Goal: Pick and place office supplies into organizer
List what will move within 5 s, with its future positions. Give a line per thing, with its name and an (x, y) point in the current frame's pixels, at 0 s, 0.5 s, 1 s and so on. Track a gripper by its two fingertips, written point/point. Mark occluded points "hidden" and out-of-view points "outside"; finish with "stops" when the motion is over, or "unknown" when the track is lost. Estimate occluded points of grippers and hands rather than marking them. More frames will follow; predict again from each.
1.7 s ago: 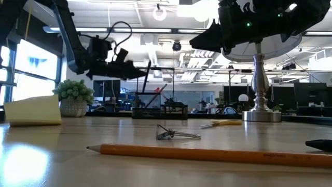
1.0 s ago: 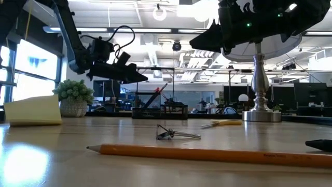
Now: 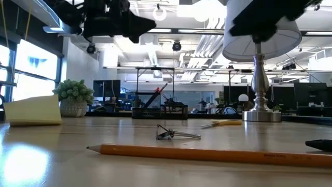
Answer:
black pen: (326, 145) (326, 145) (326, 145) (326, 145) (325, 145) (325, 145) (318, 141) (313, 138) stops
robot's left gripper: (155, 26)/(155, 24) (165, 12)/(164, 10) outside outside outside outside outside outside stops
robot's right gripper: (236, 22)/(233, 31) (312, 66)/(299, 77) outside outside outside outside outside outside outside outside outside

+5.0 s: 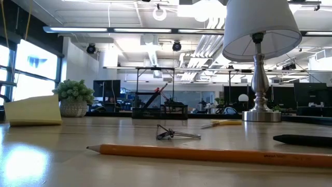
black pen: (313, 141) (290, 101) (267, 61) (234, 59) (201, 57) (184, 49) (186, 42) (185, 42) (184, 44) (182, 48) (178, 55)
robot's left gripper: outside outside outside (178, 0)/(180, 5) (192, 37)/(194, 45) (188, 46)/(190, 53) (190, 42)/(192, 49) (190, 41)/(193, 48) (189, 45)/(190, 46) (186, 47)/(187, 47) (178, 59)/(179, 60)
robot's right gripper: outside outside (306, 50)/(305, 50) (236, 44)/(236, 45) (208, 49)/(208, 49) (207, 38)/(207, 39) (209, 35)/(209, 36) (208, 35)/(209, 36) (208, 34)/(208, 35) (208, 35)/(209, 36) (246, 37)/(245, 39)

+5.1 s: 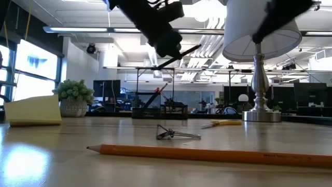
black pen: (177, 57) (174, 55) (156, 67) (153, 79) (151, 90) (148, 100) stops
robot's left gripper: (179, 58)/(179, 59) (174, 54)/(174, 54) (156, 65)/(156, 65) (155, 75)/(155, 75) (151, 87)/(152, 86) (158, 79)/(159, 78) (165, 63)/(165, 63) (163, 38)/(163, 37) (138, 22)/(138, 22) (147, 18)/(147, 18) outside
robot's right gripper: (257, 41)/(256, 43) (273, 80)/(270, 80) (256, 89)/(254, 88) (252, 83)/(249, 82) (246, 85)/(244, 84) (240, 86)/(238, 85) (256, 67)/(249, 69) (317, 84)/(300, 86) outside/(331, 116) outside outside

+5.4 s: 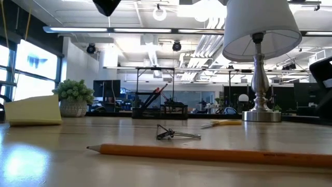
orange pencil: (220, 155) (220, 155) (220, 155) (222, 157) (211, 88) (196, 48) (178, 52) (168, 60) (165, 72) (163, 80) (163, 82)
robot's left gripper: outside outside outside outside outside outside (158, 4)/(158, 4) (150, 31)/(150, 31) (146, 18)/(146, 18) (135, 9)/(135, 9) (127, 1)/(127, 1)
robot's right gripper: outside outside outside outside (325, 133)/(324, 132) (251, 37)/(251, 38) (204, 43)/(204, 43) (182, 52)/(182, 52) (178, 59)/(178, 59) (176, 72)/(176, 72) (175, 72)/(175, 72)

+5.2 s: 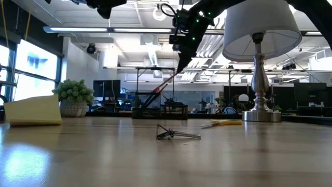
orange pencil: (163, 83) (166, 103) (170, 109) (171, 109) (171, 109) (172, 109) (173, 99) (178, 85) (185, 79) (184, 69) (183, 67)
robot's left gripper: (126, 1)/(126, 1) (126, 2)/(126, 2) (124, 15)/(124, 14) (122, 21)/(122, 21) (122, 20)/(122, 20) (122, 20)/(122, 20) (122, 22)/(122, 22) (131, 33)/(131, 33) (159, 51)/(157, 57) (166, 57)/(166, 69) (166, 63)/(166, 70)
robot's right gripper: (177, 72)/(177, 72) (173, 70)/(173, 69) (177, 76)/(178, 77) (169, 100)/(170, 99) (170, 104)/(172, 103) (172, 113)/(174, 112) (174, 103)/(175, 103) (176, 80)/(176, 81) (184, 81)/(184, 81) (185, 70)/(185, 71) (184, 69)/(184, 69)

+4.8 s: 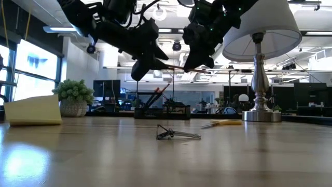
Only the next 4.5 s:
orange pencil: (184, 69) (181, 65) (180, 64) (180, 64) (182, 60) (183, 54) (177, 44) (160, 26) (146, 11) (147, 12)
robot's left gripper: (167, 60)/(166, 68) (165, 64)/(165, 70) (166, 65)/(166, 68) (164, 71)/(164, 71) (164, 71)/(164, 71) (166, 66)/(166, 66) (168, 50)/(168, 50) (158, 27)/(158, 27) (155, 18)/(155, 18) (155, 19)/(155, 19)
robot's right gripper: (184, 70)/(185, 70) (182, 66)/(182, 66) (182, 65)/(182, 66) (182, 65)/(182, 66) (182, 66)/(182, 66) (186, 60)/(188, 65) (205, 17)/(204, 23) outside outside outside

